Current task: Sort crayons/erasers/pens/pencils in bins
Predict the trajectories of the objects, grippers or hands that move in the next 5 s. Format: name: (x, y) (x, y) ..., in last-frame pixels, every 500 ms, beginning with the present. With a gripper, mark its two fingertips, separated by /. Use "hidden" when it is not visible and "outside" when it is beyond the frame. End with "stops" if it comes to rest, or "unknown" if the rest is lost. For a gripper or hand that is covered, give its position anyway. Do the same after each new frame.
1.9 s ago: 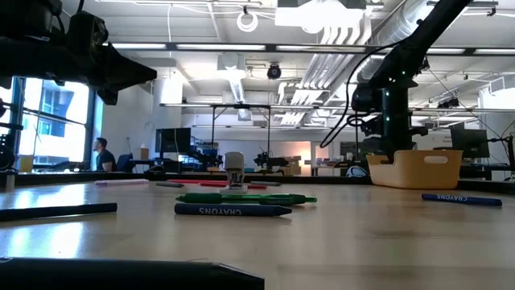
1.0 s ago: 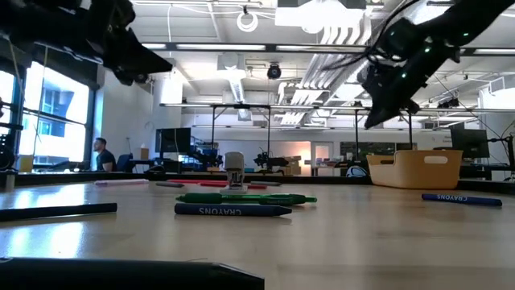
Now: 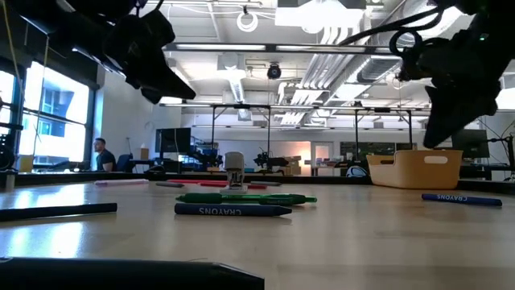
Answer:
blue crayon: (462, 200) (445, 191) (427, 183) (302, 81) (250, 34) (245, 28) (245, 26) (239, 23) (195, 32) hidden hidden
robot's left gripper: (196, 96)/(196, 96) (197, 86)/(197, 86) (196, 85)/(196, 85) (204, 58)/(204, 51) (217, 28)/(213, 9) (250, 25)/(248, 6) (255, 2)/(254, 0) outside (219, 17)/(219, 17) (110, 27)/(110, 27) outside
robot's right gripper: (428, 148)/(428, 149) (459, 193)/(467, 193) (450, 197)/(450, 197) (291, 81)/(291, 82) (243, 34)/(243, 34) (242, 28)/(242, 28) (242, 27)/(242, 29) (241, 19)/(243, 38) (261, 63)/(266, 74) (290, 106)/(291, 106) (300, 116)/(300, 116)

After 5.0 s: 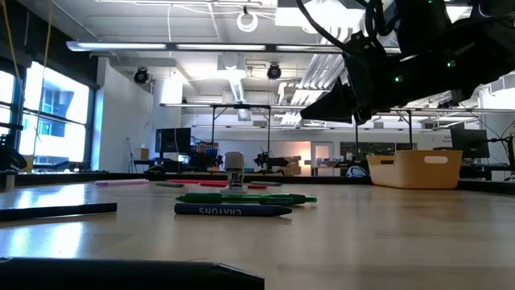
red pen: (233, 185) (233, 185) (233, 185) (233, 185) (233, 185) (233, 185) (233, 185) (233, 185) (234, 185) (236, 182) (269, 162)
robot's left gripper: outside outside outside outside (93, 23)/(93, 23) (174, 84)/(174, 84) (197, 83)/(197, 83) (187, 80)/(187, 80) (189, 84)/(189, 84) (191, 87)/(191, 87) (194, 87)/(194, 87)
robot's right gripper: (300, 116)/(300, 116) (300, 117)/(300, 117) (301, 119)/(301, 119) (301, 121)/(301, 121) (297, 104)/(297, 104) (282, 81)/(282, 81) (253, 109)/(256, 111) (256, 172)/(263, 172) (261, 189)/(267, 188) (263, 190)/(264, 190) (277, 159)/(277, 159)

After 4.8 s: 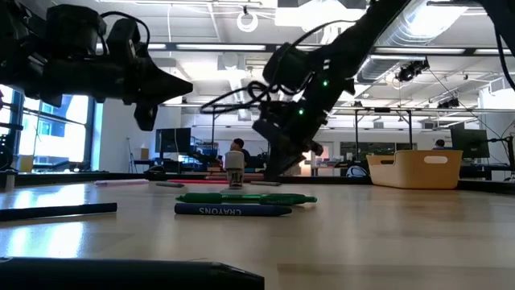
red pen: (238, 178) (316, 137) (369, 130) (406, 145) hidden hidden hidden hidden hidden hidden hidden
robot's left gripper: (193, 87)/(193, 87) (194, 89)/(194, 89) (194, 91)/(194, 91) (193, 90)/(193, 90) (193, 90)/(193, 90) (193, 91)/(193, 91) (192, 96)/(192, 96) (188, 105)/(188, 105) (176, 122)/(176, 122) (118, 143)/(118, 143) (114, 156)/(115, 155)
robot's right gripper: (268, 177)/(269, 177) (320, 124)/(320, 124) (425, 110)/(425, 109) (437, 148)/(437, 148) (430, 153)/(431, 152) (423, 142)/(426, 140) (356, 97)/(356, 97) (339, 65)/(339, 65) (324, 58)/(324, 58) (322, 68)/(322, 68) (322, 69)/(322, 69)

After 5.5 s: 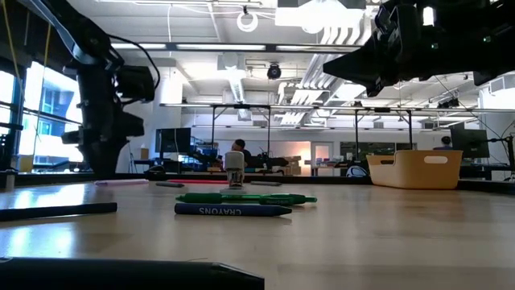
lavender pen: (121, 183) (127, 175) (132, 167) (157, 133) (196, 81) (201, 38) (199, 27) (196, 21) (196, 17) (197, 14) (200, 11)
robot's left gripper: (103, 179)/(111, 179) (104, 189)/(108, 189) (114, 177)/(115, 177) (139, 144)/(140, 144) (189, 93)/(189, 93) (199, 53)/(199, 52) (198, 44)/(198, 43) (196, 36)/(195, 35) (196, 33)/(195, 32) (198, 31)/(197, 30) (204, 30)/(203, 29)
robot's right gripper: (322, 69)/(322, 69) (322, 72)/(322, 72) (323, 74)/(323, 74) (323, 74)/(323, 74) (320, 70)/(320, 70) (251, 33)/(251, 35) outside/(223, 11) outside/(210, 12) outside/(208, 8) outside/(206, 4) outside/(206, 5)

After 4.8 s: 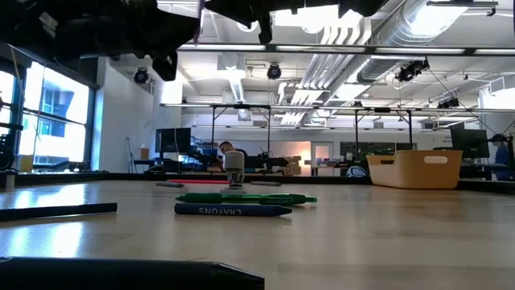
lavender pen: (200, 9) (201, 14) (251, 16) (335, 16) (419, 15) hidden hidden hidden hidden hidden hidden
robot's left gripper: (202, 26)/(201, 25) (204, 31)/(203, 29) (206, 39)/(203, 29) (205, 35)/(203, 32) (204, 35)/(204, 34) (190, 37)/(190, 37) (188, 43)/(188, 43) (187, 42)/(187, 42) (186, 47)/(186, 47) (183, 54)/(183, 54) (183, 57)/(183, 57)
robot's right gripper: outside/(206, 4) outside (217, 6)/(218, 6) outside (361, 6)/(361, 7) outside outside outside (367, 35)/(367, 36) (304, 57)/(304, 57) (261, 123)/(261, 124)

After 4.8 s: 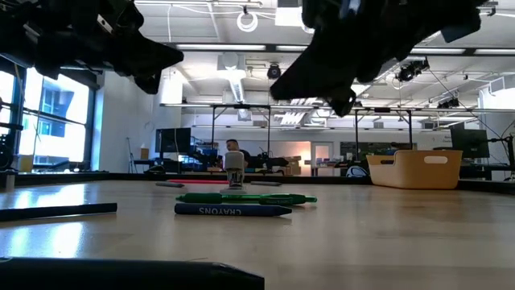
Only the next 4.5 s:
robot's left gripper: (184, 56)/(184, 56) (183, 58)/(183, 58) (183, 59)/(183, 59) (183, 59)/(183, 59) (183, 61)/(183, 61) (182, 67)/(182, 67) stops
robot's right gripper: (272, 97)/(272, 97) (261, 147)/(263, 154) (277, 208)/(278, 206) (274, 211)/(276, 209) (273, 154)/(280, 158) (286, 176)/(295, 176) (279, 179)/(288, 179) (274, 180)/(280, 180) (275, 184)/(281, 184) (280, 186)/(281, 186)

